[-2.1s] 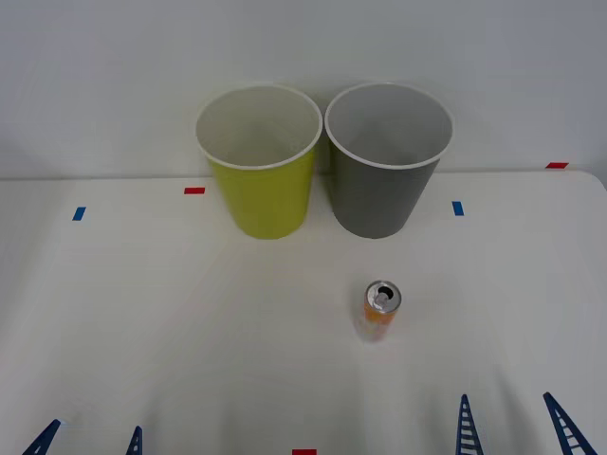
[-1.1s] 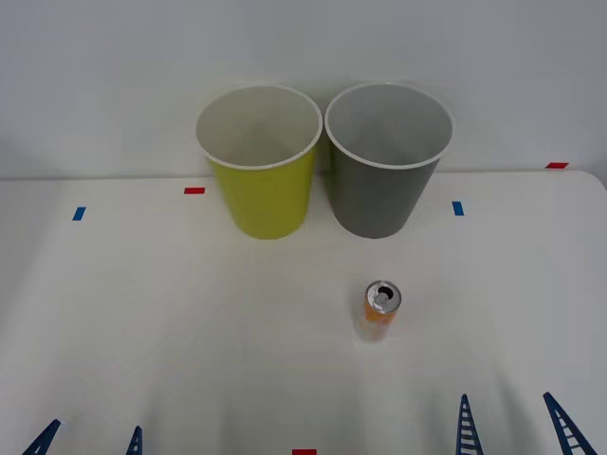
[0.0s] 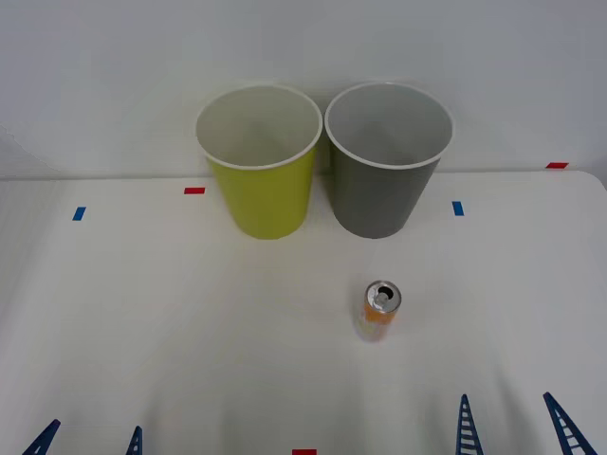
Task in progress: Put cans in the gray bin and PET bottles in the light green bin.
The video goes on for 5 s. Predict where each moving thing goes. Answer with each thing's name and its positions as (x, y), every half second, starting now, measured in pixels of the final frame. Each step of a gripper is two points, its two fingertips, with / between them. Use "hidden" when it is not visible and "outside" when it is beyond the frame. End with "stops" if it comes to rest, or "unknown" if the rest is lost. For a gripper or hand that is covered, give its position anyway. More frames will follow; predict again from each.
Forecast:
robot's right gripper: (468, 398)/(544, 396) (468, 398)/(544, 396) (468, 398)/(544, 396) (468, 398)/(544, 396) (468, 398)/(544, 396) (467, 411)/(548, 410) (425, 409)/(502, 395) (392, 365)/(461, 351) (363, 328)/(429, 315) (352, 306)/(415, 290) (351, 294)/(406, 281)

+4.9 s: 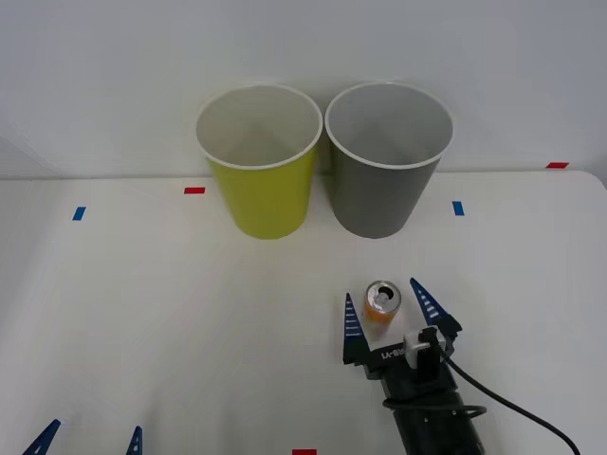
orange and white drink can: (379, 311) (386, 310) (401, 293) (419, 269) (432, 230) (426, 157) (412, 93) (410, 48) (418, 37) (413, 45) (372, 158)
robot's right gripper: (349, 295)/(409, 281) (372, 287)/(385, 284) (387, 273)/(393, 272) (411, 251)/(416, 250) (422, 204)/(427, 202) (413, 129)/(418, 128) (397, 56)/(403, 55) (398, 11)/(403, 10) (409, 2)/(414, 1) (391, 6)/outside outside

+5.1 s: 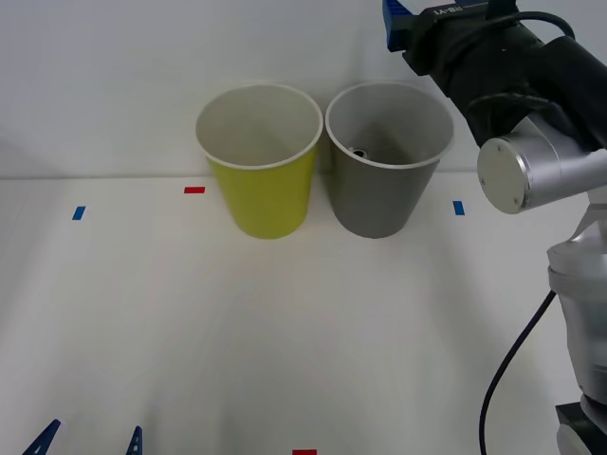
orange and white drink can: (366, 173) (378, 175) (379, 174) (377, 177) stops
robot's right gripper: outside (426, 36)/(486, 26) (445, 144)/(503, 133) (462, 200)/(522, 189) (474, 288)/(531, 282) (479, 335)/(537, 331) (483, 397)/(546, 394) (482, 418)/(545, 416) stops

